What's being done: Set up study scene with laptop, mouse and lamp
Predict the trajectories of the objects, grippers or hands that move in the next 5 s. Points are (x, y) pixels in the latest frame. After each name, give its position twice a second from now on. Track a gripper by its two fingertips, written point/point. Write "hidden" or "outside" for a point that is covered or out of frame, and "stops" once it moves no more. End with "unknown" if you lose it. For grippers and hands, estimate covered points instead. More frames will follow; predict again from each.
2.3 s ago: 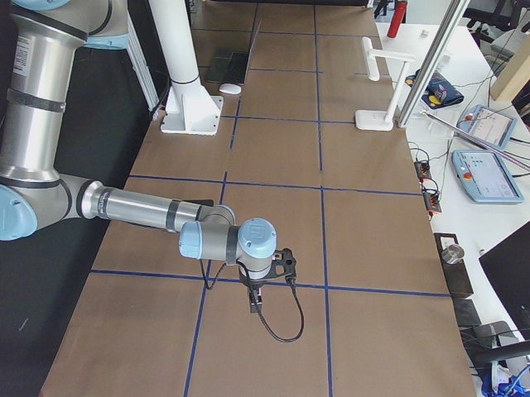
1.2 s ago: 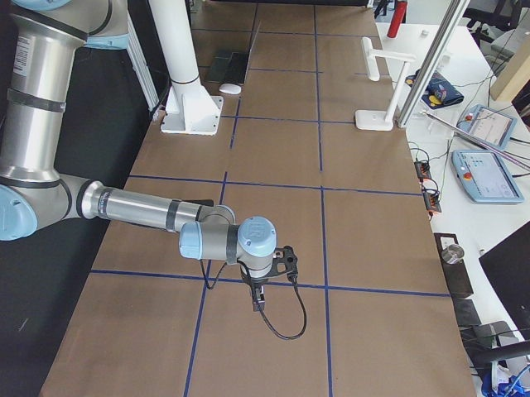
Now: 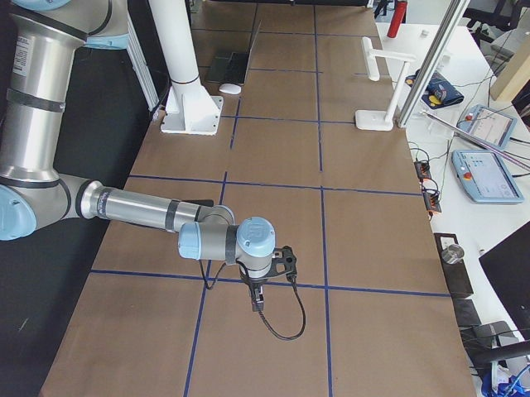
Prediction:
grey open laptop: (234, 63) (234, 63) (234, 63) (234, 63) (234, 63) (234, 62) (241, 61) (252, 60) (266, 65) (283, 72) (299, 81)
robot's left gripper: (304, 3)/(294, 8) (291, 11)/(276, 13) (278, 20)/(261, 20) (271, 30)/(254, 28) (268, 40)/(253, 36) (264, 42)/(254, 40) (262, 39)/(261, 39) (272, 31)/(271, 31) (286, 36)/(285, 35) (303, 38)/(302, 38) (319, 47)/(318, 47)

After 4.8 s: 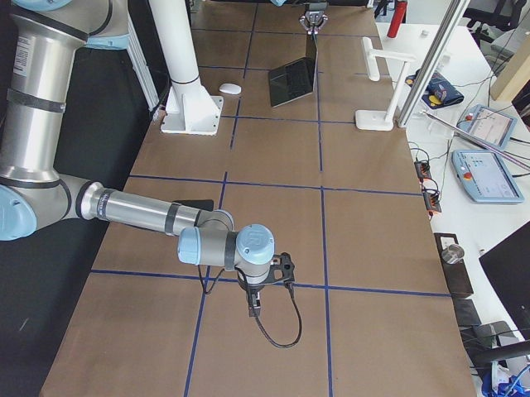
grey open laptop: (296, 77) (307, 88) (318, 98) (329, 109) stops
robot's left gripper: (314, 43)/(313, 43) (329, 57)/(328, 57) (346, 70)/(345, 70) (350, 77)/(347, 77) (349, 72)/(341, 74) (342, 62)/(331, 64) (334, 46)/(319, 49) (327, 32)/(311, 36) (320, 15)/(307, 20) (305, 4)/(297, 11) outside/(293, 4)
robot's right gripper: (249, 279)/(252, 309) (249, 280)/(252, 309) (248, 281)/(251, 311) (248, 281)/(251, 311) (249, 281)/(251, 311) (248, 281)/(251, 311) (248, 281)/(251, 311) (248, 281)/(251, 311) (251, 280)/(255, 309) (257, 270)/(261, 299) (262, 241)/(263, 269)

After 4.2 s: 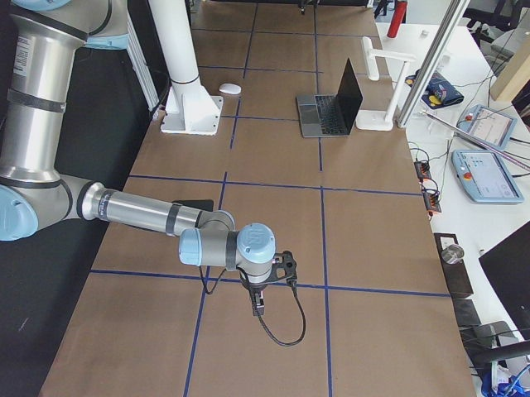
black mouse pad: (192, 211) (192, 211) (192, 211) (192, 211) (192, 211) (192, 211) (192, 211) (192, 211) (192, 211) (190, 207) (214, 196)
robot's left gripper: (315, 10)/(303, 16) (302, 1)/(295, 8) outside/(291, 4) stops
robot's right gripper: (253, 278)/(257, 308) (259, 261)/(262, 290) (260, 232)/(260, 259) (241, 213)/(239, 239) (220, 214)/(218, 239) (211, 217)/(208, 241) (206, 216)/(202, 238) (200, 218)/(197, 236) (199, 224)/(198, 226) (206, 212)/(206, 212) (236, 195)/(236, 195)

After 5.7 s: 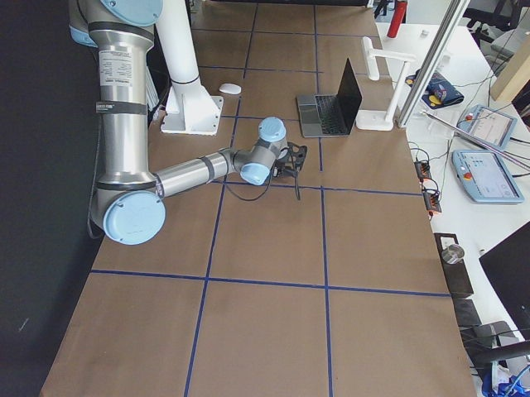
black mouse pad: (271, 167) (297, 155) (324, 143) (324, 148) stops
robot's left gripper: outside/(288, 3) outside/(288, 3) outside/(288, 3) outside/(290, 2) outside/(295, 1) (299, 1)/(292, 6) (297, 15)/(290, 21) (281, 35)/(275, 42) (260, 53)/(254, 61) (240, 65)/(233, 75) (233, 73)/(226, 83)
robot's right gripper: (283, 169)/(283, 169) (316, 147)/(316, 148) (331, 144)/(331, 145) (332, 145)/(330, 158) (326, 164)/(326, 184) (308, 209)/(314, 232) (283, 252)/(291, 277) (263, 275)/(270, 303) (260, 278)/(267, 306) stops

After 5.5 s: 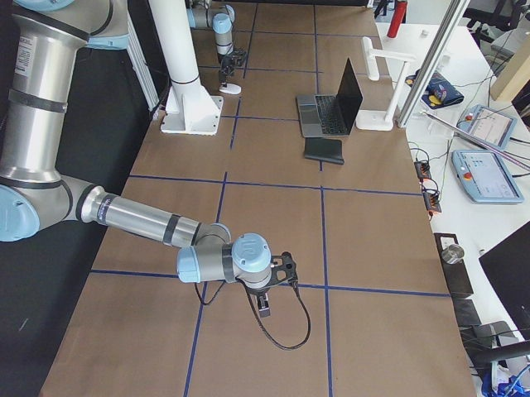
white computer mouse: (230, 88) (230, 88) (231, 88) (232, 87) (242, 83) (254, 82) (275, 98) (295, 115) (310, 132) (311, 140) (313, 148)
robot's left gripper: (233, 78)/(227, 88) (233, 84)/(227, 94) (232, 87)/(227, 94) (234, 85)/(229, 91) (243, 81)/(239, 87) (256, 82)/(253, 88) (273, 95)/(271, 102) (296, 115)/(295, 123) (309, 132)/(309, 140) (312, 143)/(314, 151) (309, 143)/(313, 155)

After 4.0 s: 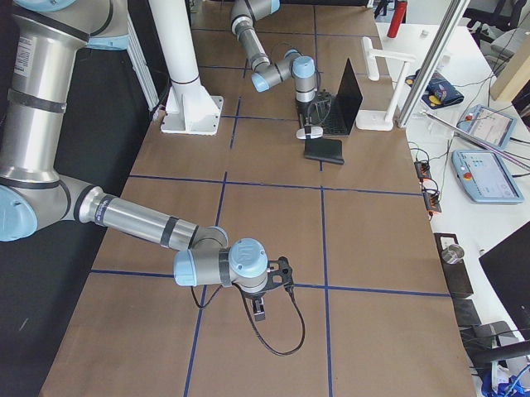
white computer mouse: (310, 132) (311, 140) (313, 148) stops
robot's left gripper: (309, 132)/(309, 140) (312, 143)/(314, 151) (309, 143)/(313, 155) (305, 143)/(308, 154) (299, 131)/(300, 142) (289, 102)/(286, 112) (285, 71)/(279, 80) (291, 43)/(282, 50) (298, 17)/(288, 24) outside/(291, 5) outside
robot's right gripper: (254, 283)/(259, 312) (253, 284)/(259, 313) (253, 285)/(258, 313) (253, 284)/(259, 313) (254, 284)/(260, 313) (254, 285)/(260, 313) (254, 285)/(259, 314) (253, 286)/(259, 315) (255, 283)/(260, 312) (257, 262)/(261, 291) (251, 249)/(255, 277)

